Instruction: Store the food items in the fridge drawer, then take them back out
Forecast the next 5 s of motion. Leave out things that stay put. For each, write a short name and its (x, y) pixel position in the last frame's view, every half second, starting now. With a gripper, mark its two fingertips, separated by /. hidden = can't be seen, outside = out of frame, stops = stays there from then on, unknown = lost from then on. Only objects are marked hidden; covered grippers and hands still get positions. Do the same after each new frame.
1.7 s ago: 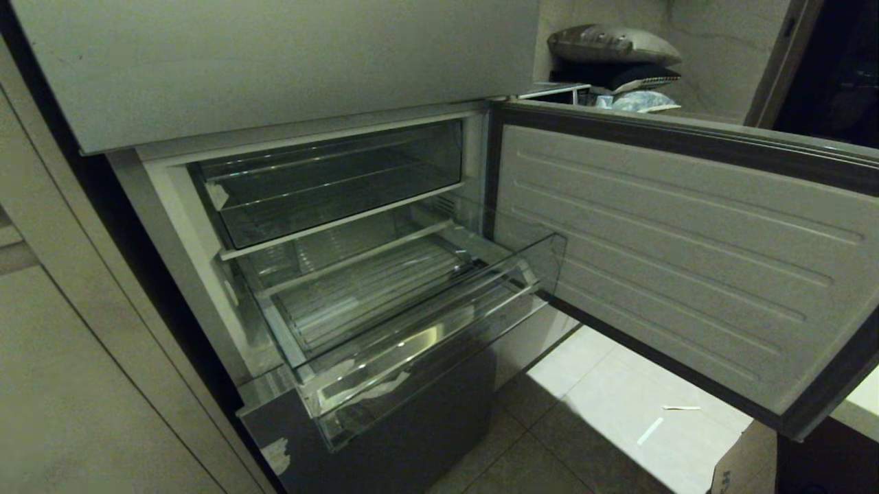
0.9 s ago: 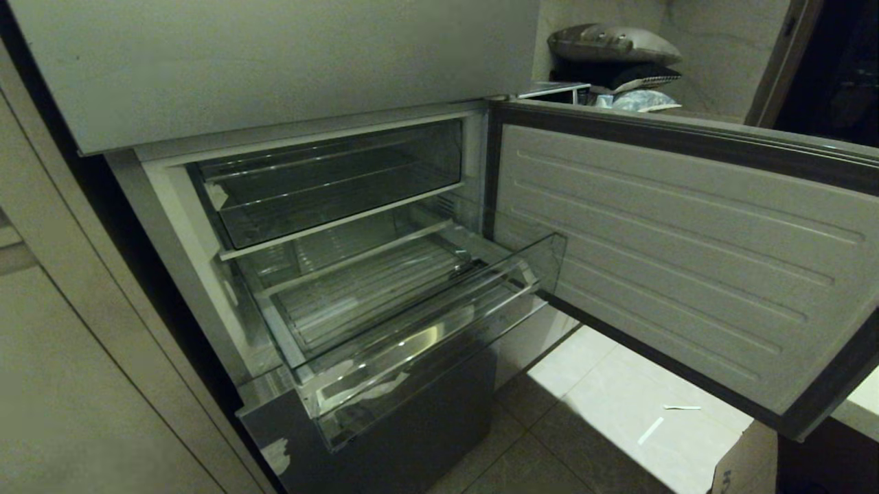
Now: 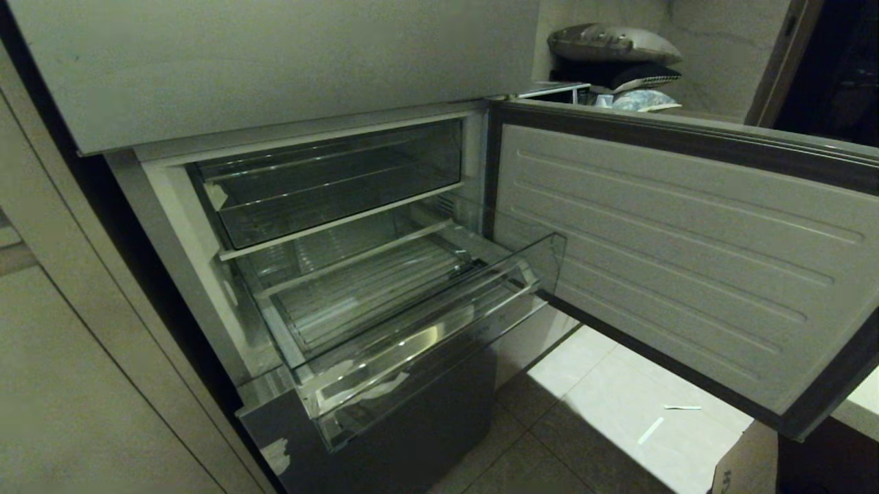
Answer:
green bell pepper: hidden hidden hidden hidden hidden hidden (875, 462) (863, 479) (859, 482) hidden hidden

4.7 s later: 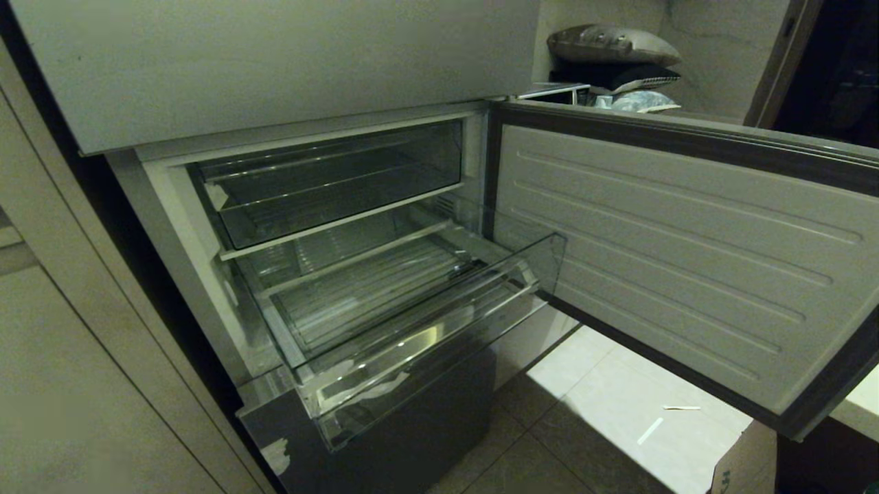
green bell pepper: hidden hidden hidden hidden hidden (867, 294) (765, 262) (706, 277) (674, 301) (679, 314) (678, 314)
robot's right gripper: outside outside outside outside outside outside (738, 250)/(782, 255) (684, 254)/(730, 263) (686, 254)/(729, 263) (830, 290)/(832, 290) outside

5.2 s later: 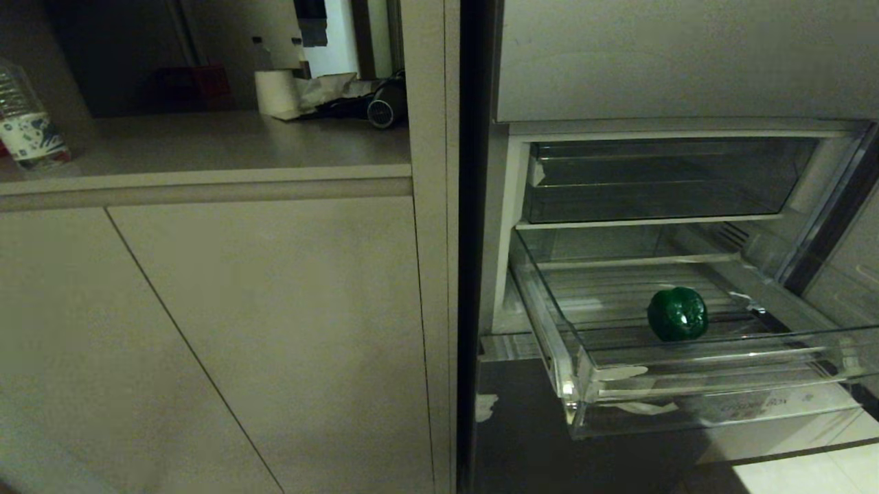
green bell pepper: (677, 314) (677, 314) (622, 302) (515, 287) (396, 289) (329, 301) (317, 303) stops

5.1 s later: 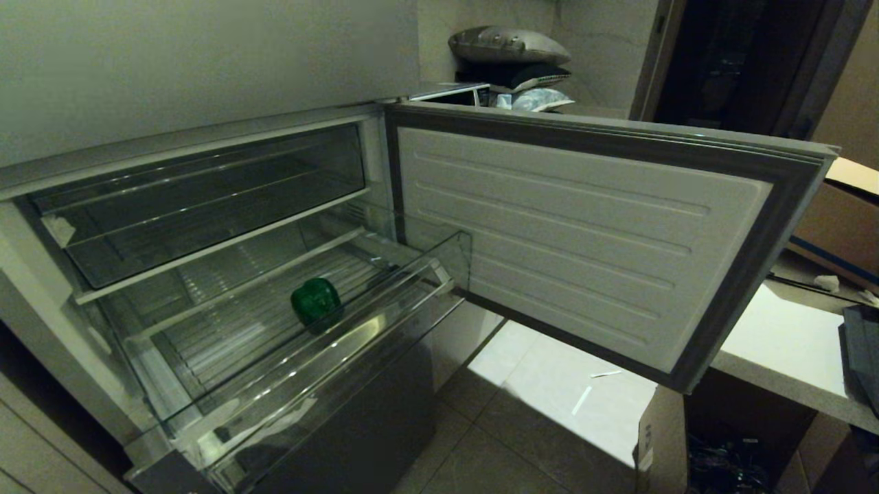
green bell pepper: (317, 303) (317, 303) (317, 303) (317, 303) (317, 303) (317, 303) (317, 303) (317, 303) (317, 303) (317, 303) (359, 296)

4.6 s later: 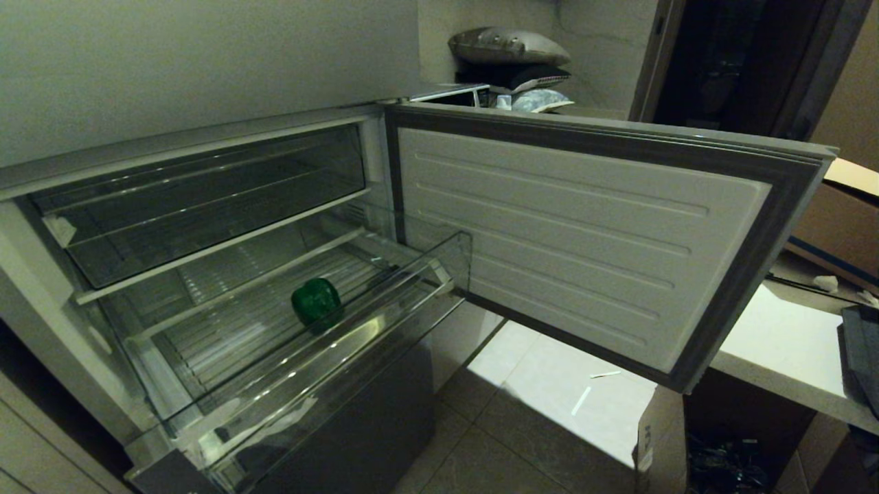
green bell pepper: (317, 303) (370, 294) (457, 289) (581, 298) (662, 314) (683, 318) stops
brown potato: hidden hidden hidden hidden hidden hidden (858, 369) (776, 316) (683, 388) (665, 377) (648, 365)
robot's right gripper: outside outside outside outside outside outside (841, 369)/outside (735, 284)/(785, 289) (690, 261)/(746, 272) (778, 292)/(787, 294) (847, 442)/(849, 442)

